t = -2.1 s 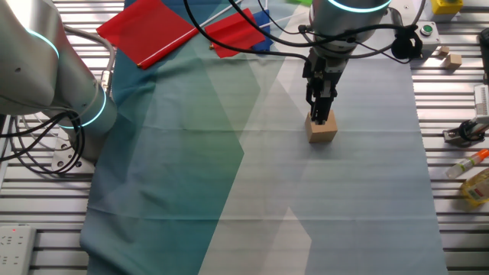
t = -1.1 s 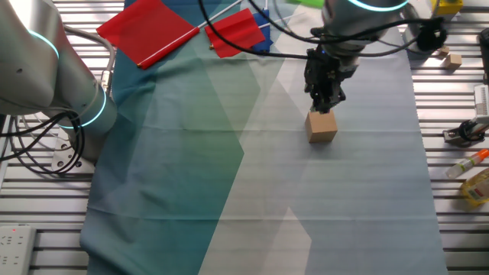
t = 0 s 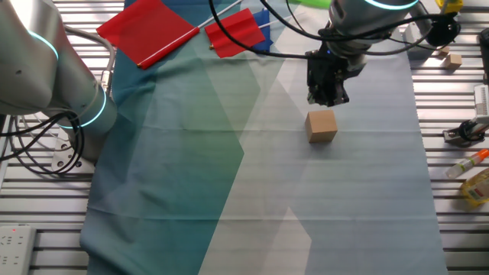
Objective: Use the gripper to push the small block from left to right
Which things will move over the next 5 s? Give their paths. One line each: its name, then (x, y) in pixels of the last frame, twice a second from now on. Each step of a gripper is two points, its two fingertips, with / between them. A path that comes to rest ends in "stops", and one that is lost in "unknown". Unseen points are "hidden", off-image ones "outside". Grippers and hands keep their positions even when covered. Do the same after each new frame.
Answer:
gripper: (312, 101)/(312, 101) (325, 116)/(325, 116) (327, 129)/(327, 129) (330, 133)/(330, 133) stops

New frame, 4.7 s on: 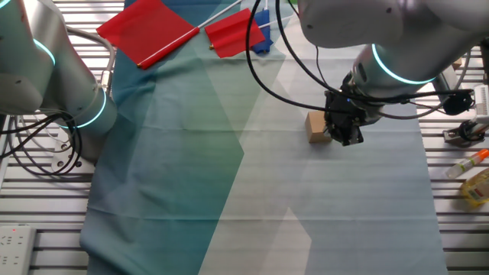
small wooden block: (321, 126) (321, 126) (321, 126) (321, 126) (321, 126) (321, 126) (321, 122) (321, 115) (318, 105) (318, 96) (319, 93)
gripper: (327, 133)/(327, 133) (328, 138)/(328, 138) (329, 148)/(329, 148) (320, 147)/(320, 147) (320, 145)/(320, 145) (318, 144)/(318, 144) (318, 142)/(318, 142) (317, 133)/(317, 133) (313, 121)/(313, 121) (310, 109)/(310, 109) (311, 103)/(311, 103)

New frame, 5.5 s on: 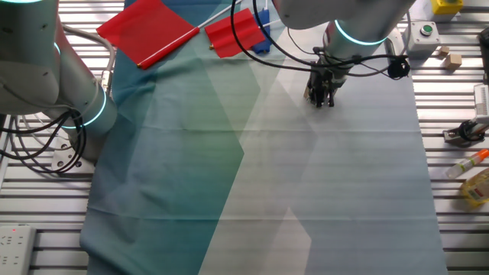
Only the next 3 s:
gripper: (311, 103)/(311, 103) (311, 103)/(311, 103) (311, 103)/(311, 103) (312, 101)/(312, 101) (312, 92)/(312, 92) stops

